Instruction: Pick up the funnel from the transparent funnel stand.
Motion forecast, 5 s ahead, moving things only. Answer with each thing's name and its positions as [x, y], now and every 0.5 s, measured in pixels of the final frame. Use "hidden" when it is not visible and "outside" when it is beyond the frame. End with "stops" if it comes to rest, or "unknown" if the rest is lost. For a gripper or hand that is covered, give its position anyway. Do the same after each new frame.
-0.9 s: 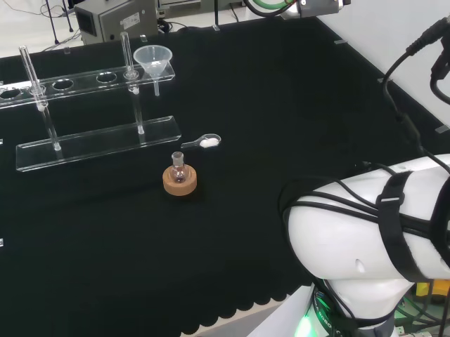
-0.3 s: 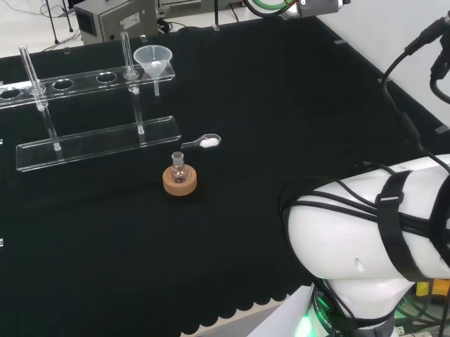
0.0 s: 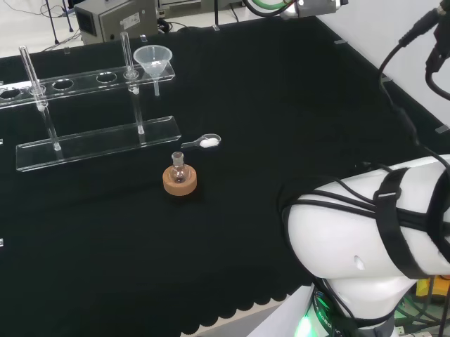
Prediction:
robot's hand: outside outside outside outside [155, 11] [151, 30] [146, 40] [144, 46] [146, 54] stops

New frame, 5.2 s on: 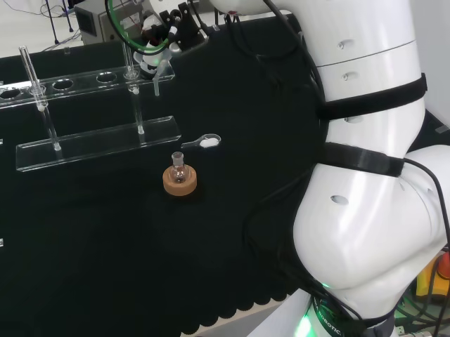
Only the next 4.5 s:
robot's hand: [153, 58] [154, 59] [157, 59] [148, 51] [147, 50] [145, 46] [142, 51] [144, 58] [156, 63] [162, 61]

